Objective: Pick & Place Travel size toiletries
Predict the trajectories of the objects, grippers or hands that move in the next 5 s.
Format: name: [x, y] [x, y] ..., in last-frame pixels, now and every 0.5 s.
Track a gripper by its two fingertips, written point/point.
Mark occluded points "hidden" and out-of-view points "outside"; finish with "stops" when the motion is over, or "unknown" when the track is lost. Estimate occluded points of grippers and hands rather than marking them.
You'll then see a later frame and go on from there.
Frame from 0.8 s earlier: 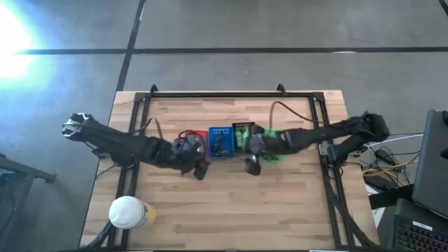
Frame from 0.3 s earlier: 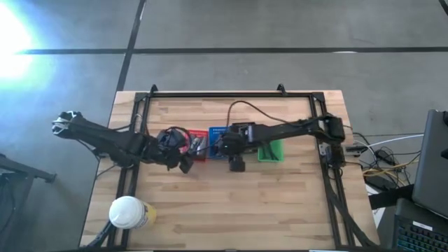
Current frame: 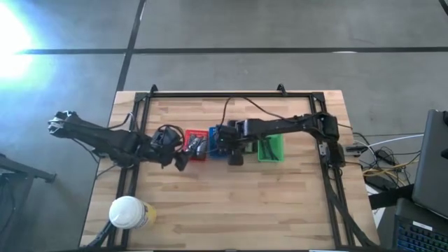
robot's left gripper: [184, 143]/[193, 151] [183, 140]/[192, 148] [184, 135]/[191, 145] [182, 130]/[181, 143] [177, 136]/[174, 147] [174, 136]/[170, 147] [174, 136]/[170, 147] [174, 136]/[171, 147] [173, 136]/[170, 146] [166, 132]/[161, 142] [176, 137]/[177, 147]
robot's right gripper: [229, 151]/[229, 143] [228, 129]/[229, 124] [237, 131]/[239, 125] [265, 129]/[268, 121] [281, 146]/[279, 138] [281, 150]/[280, 145] [286, 149]/[282, 143] [282, 144]/[280, 140] stops

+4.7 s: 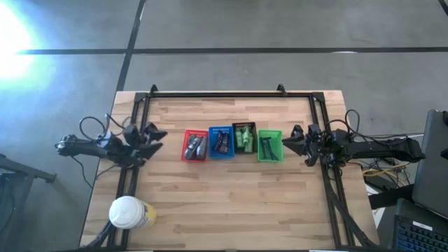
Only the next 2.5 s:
robot's left gripper: [169, 134]/[165, 144] [174, 131]/[176, 140] stops

